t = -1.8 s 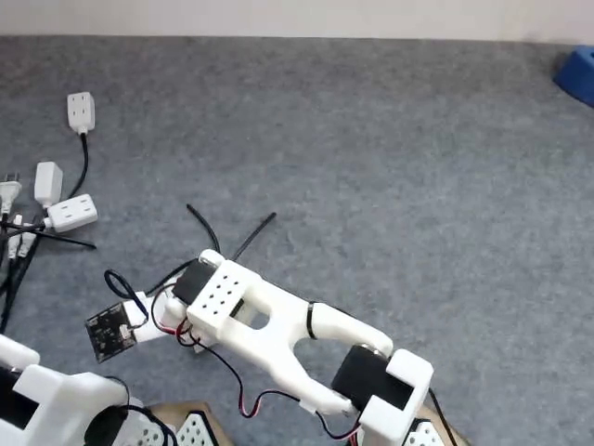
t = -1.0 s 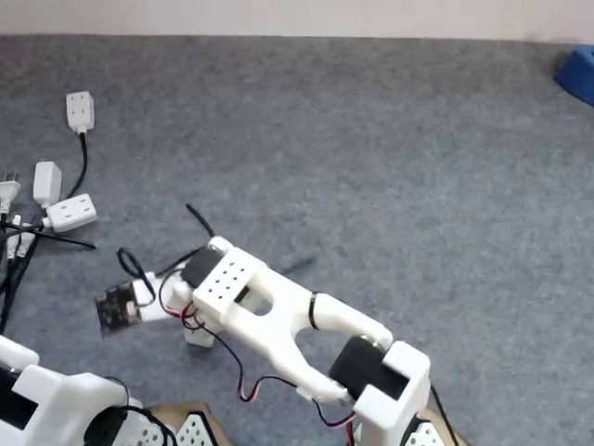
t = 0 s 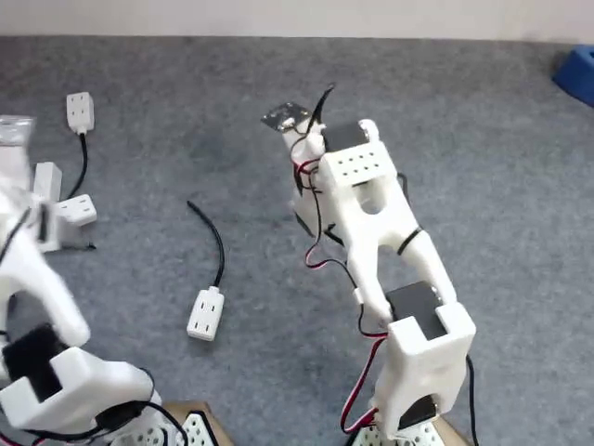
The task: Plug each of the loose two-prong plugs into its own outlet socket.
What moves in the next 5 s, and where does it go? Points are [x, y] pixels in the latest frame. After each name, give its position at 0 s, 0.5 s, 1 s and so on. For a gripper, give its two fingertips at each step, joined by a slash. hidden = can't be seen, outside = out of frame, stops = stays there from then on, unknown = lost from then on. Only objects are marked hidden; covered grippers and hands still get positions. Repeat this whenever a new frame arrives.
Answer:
white outlet socket with black cord: [207, 305] [217, 303] [226, 301] [246, 296] [263, 291] [263, 291] [263, 291] [263, 303] [263, 312] [263, 313] [264, 297]
left gripper: [28, 243]/[51, 249] [103, 270]/[124, 283] [178, 297]/[197, 317] [201, 294]/[217, 313] [213, 283]/[223, 305] [230, 270]/[226, 312] [245, 264]/[240, 303] [259, 270]/[248, 302] [258, 282]/[242, 313] [264, 300]/[252, 323] [268, 290]/[260, 315]
right gripper: [333, 236]/[343, 230] [344, 266]/[353, 261] [354, 297]/[364, 291] [367, 308]/[376, 303] [377, 314]/[386, 309] [384, 315]/[394, 311] [417, 313]/[427, 313] [435, 311]/[445, 312] stops

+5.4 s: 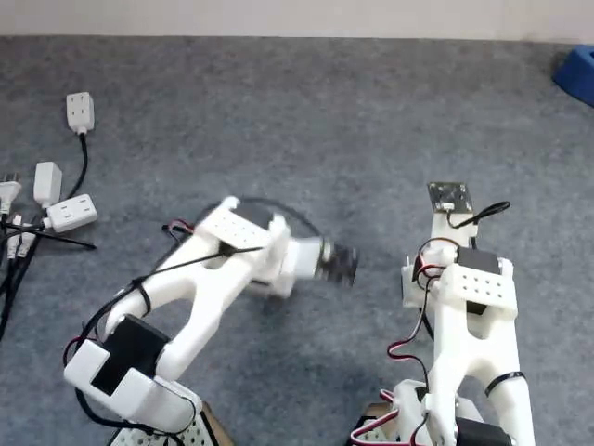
white outlet socket with black cord: [265, 281] [270, 286] [274, 292] [280, 295] [283, 289] [284, 284] [285, 277] [287, 268] [287, 268] [286, 277] [285, 286]
left gripper: [270, 276]/[265, 305] [272, 280]/[272, 309] [274, 284]/[278, 313] [274, 286]/[277, 320] [261, 277]/[269, 312] [204, 252]/[222, 281] [164, 235]/[182, 256] [148, 221]/[163, 234] [125, 178]/[141, 189] [176, 213]/[191, 227] [227, 248]/[240, 266]
right gripper: [427, 310]/[437, 310] [421, 311]/[432, 310] [416, 311]/[426, 310] [412, 313]/[423, 312] [403, 315]/[413, 313] [397, 315]/[407, 312] [397, 316]/[407, 313] [398, 317]/[408, 314] [400, 315]/[410, 312] [418, 310]/[428, 310] [436, 306]/[446, 307]

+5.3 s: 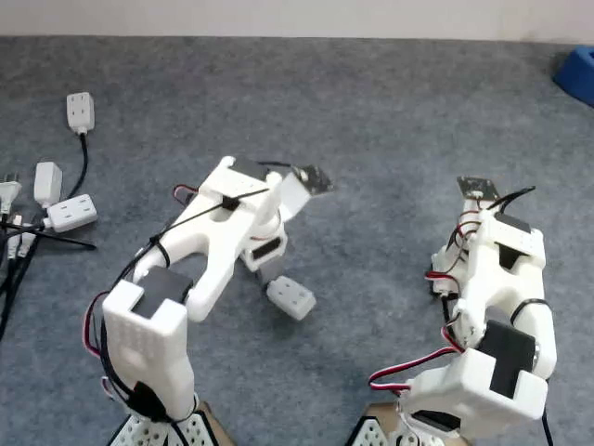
white outlet socket with black cord: [284, 292] [285, 293] [286, 294] [287, 295] [287, 295] [290, 289] [297, 275] [305, 260] [308, 255] stops
left gripper: [257, 269]/[270, 289] [259, 265]/[263, 292] [261, 261]/[257, 295] [272, 263]/[261, 302] [289, 276]/[276, 313] [293, 279]/[282, 312] [298, 264]/[294, 296] [303, 249]/[306, 280] [302, 240]/[309, 270] [270, 212]/[286, 240] [190, 178]/[221, 196]
right gripper: [446, 303]/[457, 306] [446, 296]/[457, 299] [446, 289]/[457, 291] [448, 284]/[459, 287] [451, 284]/[461, 288] [450, 284]/[460, 288] [448, 284]/[458, 287] [445, 284]/[456, 286] [439, 282]/[449, 285] [425, 266]/[435, 267] [374, 228]/[384, 226]

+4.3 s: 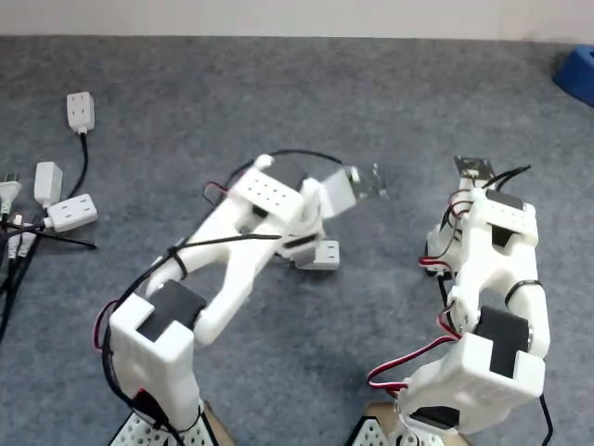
white two-prong plug with black cord: hidden hidden hidden hidden [291, 243] [285, 247] [274, 252] [284, 245] [312, 226] [288, 243] [278, 245]
left gripper: [296, 235]/[305, 266] [231, 177]/[258, 202] [128, 181]/[166, 187] [151, 191]/[189, 208] [173, 201]/[212, 229] [190, 203]/[230, 237] [203, 199]/[244, 237] [211, 198]/[252, 231] [210, 201]/[253, 220] [199, 195]/[258, 218] [190, 194]/[256, 219]
right gripper: [438, 282]/[448, 285] [406, 242]/[416, 241] [327, 208]/[336, 203] [310, 228]/[320, 223] [293, 248]/[305, 242] [281, 260]/[294, 254] [272, 267]/[285, 261] [281, 259]/[295, 254] [306, 238]/[321, 234] [284, 255]/[299, 249] [276, 259]/[292, 251]

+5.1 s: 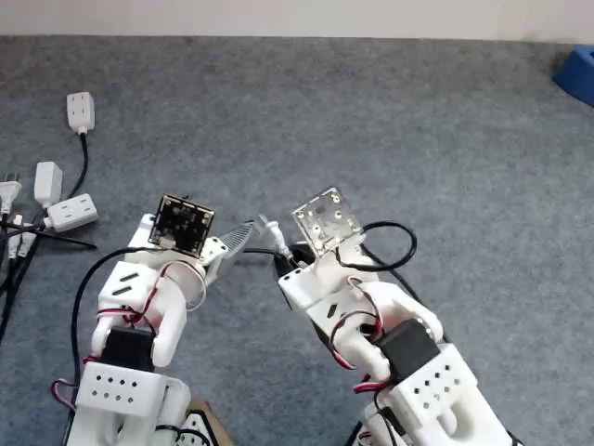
white two-prong plug with black cord: [280, 242] [297, 242] [271, 256] [274, 257] [288, 253] [305, 238] [318, 225] [329, 231] [338, 240] stops
left gripper: [189, 196]/[254, 220] [190, 197]/[252, 229] [201, 194]/[263, 236] [217, 201]/[275, 236] [204, 206]/[270, 234] [186, 208]/[260, 229] [181, 208]/[254, 224] [183, 205]/[246, 220] stops
right gripper: [279, 256]/[295, 247] [294, 255]/[311, 248] [270, 270]/[286, 261] [270, 267]/[286, 258] [282, 257]/[299, 248] [300, 235]/[315, 228] [315, 217]/[326, 212] [325, 226]/[336, 221] [334, 237]/[345, 232] stops

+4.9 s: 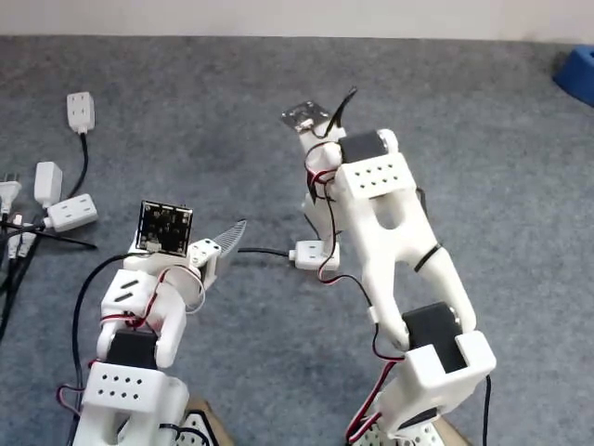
white outlet socket with black cord: [308, 255] [308, 255] [308, 255] [308, 256] [312, 261] [320, 270] [322, 271] [322, 271] [321, 262] [318, 218] [314, 174]
white two-prong plug with black cord: [333, 240] [337, 241] [337, 243] [336, 249] [339, 262] [348, 289] [355, 307] [355, 307] [354, 297] [354, 249] [354, 201]
left gripper: [183, 205]/[246, 220] [183, 205]/[246, 220] [183, 205]/[246, 220] [183, 205]/[246, 220] [182, 206]/[247, 224] [188, 224]/[245, 252] [214, 260]/[250, 292] [263, 273]/[281, 303] [318, 248]/[325, 284] [316, 205]/[324, 236] [314, 162]/[323, 188]
right gripper: [329, 235]/[340, 230] [332, 236]/[343, 231] [332, 241]/[343, 236] [332, 252]/[346, 245] [332, 266]/[350, 259] [351, 259]/[376, 254] [395, 252]/[422, 250] [431, 293]/[452, 295] [445, 297]/[463, 300] [441, 303]/[458, 306] [437, 310]/[453, 313]

